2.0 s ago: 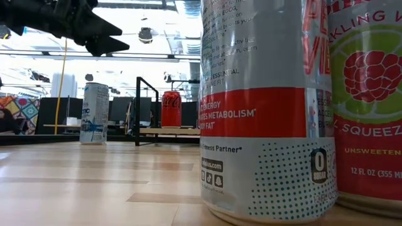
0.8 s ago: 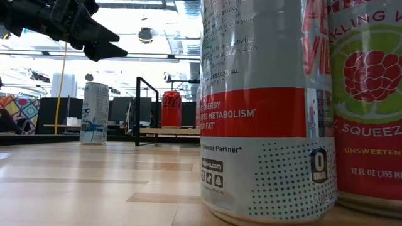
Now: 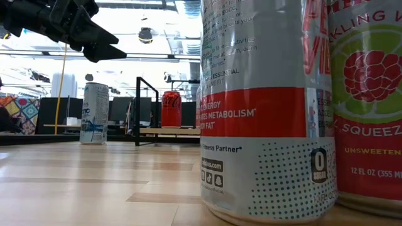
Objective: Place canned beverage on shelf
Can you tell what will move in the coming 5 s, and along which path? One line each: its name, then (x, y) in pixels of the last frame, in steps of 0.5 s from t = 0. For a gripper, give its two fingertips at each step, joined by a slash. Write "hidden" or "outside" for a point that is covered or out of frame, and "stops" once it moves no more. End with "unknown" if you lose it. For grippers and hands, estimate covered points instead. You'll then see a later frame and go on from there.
robot's right gripper: (200, 81)/(203, 85) (200, 81)/(203, 85) (197, 96)/(201, 99) (196, 94)/(208, 99) (196, 91)/(212, 94) (190, 83)/(205, 85) (194, 75)/(199, 81) (203, 83)/(205, 87) (201, 86)/(204, 90) (202, 91)/(205, 94) (199, 92)/(208, 96)

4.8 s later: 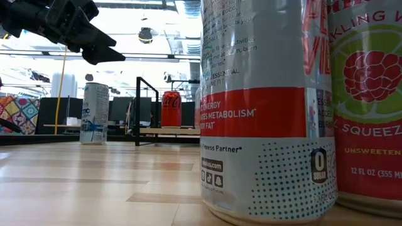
robot's right gripper: (200, 91)/(206, 95) (197, 91)/(209, 96) (195, 87)/(209, 94) (195, 76)/(209, 82) (215, 85)/(226, 87) (217, 99)/(217, 99) (206, 111)/(207, 111) (204, 103)/(204, 103) (203, 98)/(203, 98) (198, 93)/(198, 93) (200, 92)/(200, 92)

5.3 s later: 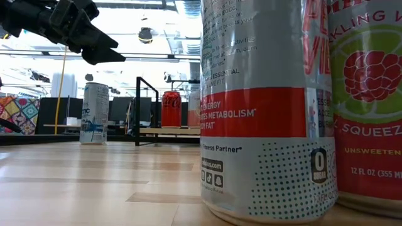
robot's right gripper: (201, 91)/(201, 91) (197, 87)/(197, 87) (190, 80)/(190, 81) (179, 74)/(179, 74) (188, 88)/(188, 88) (191, 90)/(191, 90) (189, 99)/(189, 99) (188, 100)/(188, 100) (188, 102)/(189, 102) (195, 106)/(195, 106) (193, 103)/(194, 103)

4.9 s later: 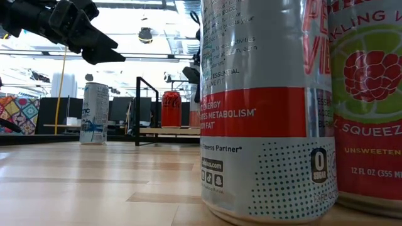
robot's right gripper: (194, 103)/(195, 103) (195, 105)/(195, 105) (198, 98)/(198, 98) (230, 48)/(230, 48) (288, 24)/(288, 25) (313, 60)/(314, 60) (312, 85)/(315, 85) (306, 87)/(317, 86) (322, 87)/(338, 85) (325, 96)/(342, 95) (313, 94)/(330, 92)

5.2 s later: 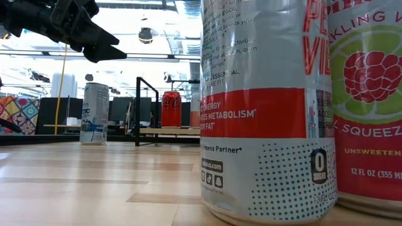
robot's right gripper: (312, 93)/(329, 92) (308, 93)/(326, 93) (306, 95)/(330, 96) (319, 99)/(345, 97) (313, 98)/(341, 97) (317, 103)/(345, 100) (314, 115)/(341, 110) (311, 112)/(332, 111) (302, 99)/(320, 99) (263, 41)/(278, 43) (222, 71)/(236, 73)

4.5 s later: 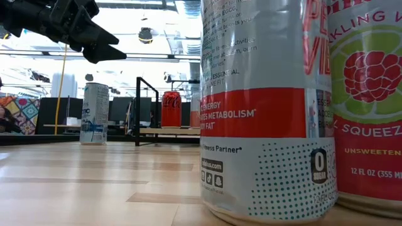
robot's right gripper: (263, 41)/(278, 43) (222, 71)/(236, 73) (219, 87)/(233, 89) (218, 94)/(232, 94) (215, 94)/(234, 94) (212, 77)/(228, 78) (218, 82)/(230, 86) (217, 81)/(228, 85) (219, 88)/(230, 92) (221, 90)/(230, 93) (220, 89)/(233, 92)

